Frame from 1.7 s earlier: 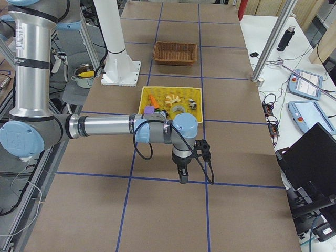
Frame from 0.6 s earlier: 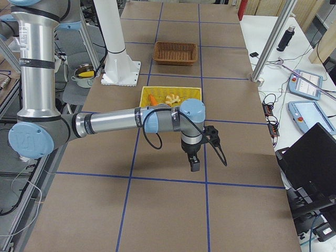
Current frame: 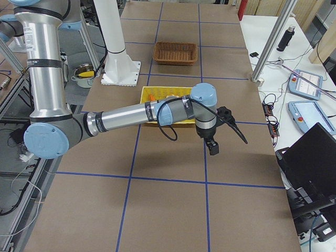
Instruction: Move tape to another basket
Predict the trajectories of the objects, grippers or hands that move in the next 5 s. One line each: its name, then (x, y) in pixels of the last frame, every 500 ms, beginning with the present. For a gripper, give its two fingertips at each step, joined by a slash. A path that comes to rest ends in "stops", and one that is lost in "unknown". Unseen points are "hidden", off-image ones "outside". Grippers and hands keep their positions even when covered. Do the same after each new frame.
yellow tape roll: hidden hidden hidden (178, 112) (178, 112) (182, 111) (189, 106) (195, 91) (200, 71) (201, 57) (197, 49)
robot's left gripper: outside outside outside/(195, 1) outside/(195, 2) outside/(195, 2) outside/(195, 3) outside/(195, 3) outside/(196, 3) (203, 7)/(199, 8) (197, 19)/(193, 17) (188, 34)/(184, 31)
robot's right gripper: (203, 139)/(212, 154) (201, 119)/(213, 131) (194, 104)/(204, 114) (185, 106)/(194, 115) (180, 110)/(188, 117) (181, 113)/(185, 117) (188, 112)/(190, 114) (201, 99)/(203, 101) (207, 75)/(208, 78) (203, 58)/(204, 61) (196, 46)/(197, 48)

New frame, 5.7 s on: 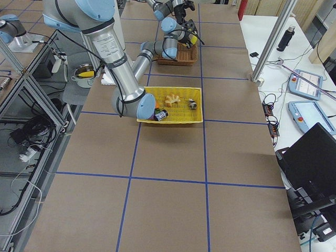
yellow tape roll: (190, 38) hidden hidden hidden hidden (187, 46) (187, 48) (185, 50) (184, 51) stops
robot's left gripper: (187, 36)/(183, 33) (186, 37)/(184, 35) (187, 37)/(185, 35) (185, 38)/(185, 35) (186, 41)/(187, 37) (186, 45)/(187, 42) (186, 48)/(187, 46) (183, 52)/(183, 50) (184, 49)/(183, 46) (193, 37)/(191, 35) (201, 24)/(199, 26)
robot's right gripper: (191, 42)/(192, 45) (187, 41)/(190, 47) (183, 43)/(188, 55) (204, 60)/(208, 72) (226, 90)/(231, 104) (224, 135)/(233, 151) (207, 162)/(216, 180) (206, 163)/(215, 181) (206, 164)/(214, 182) (203, 166)/(211, 184) (199, 169)/(206, 188)

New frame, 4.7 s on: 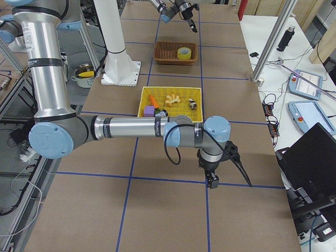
robot's left gripper: (197, 32)/(195, 32) (203, 16)/(200, 19) outside/(199, 4) outside outside outside outside stops
robot's right gripper: (201, 167)/(209, 186) (198, 170)/(205, 189) (195, 172)/(202, 191) (192, 174)/(199, 193) stops

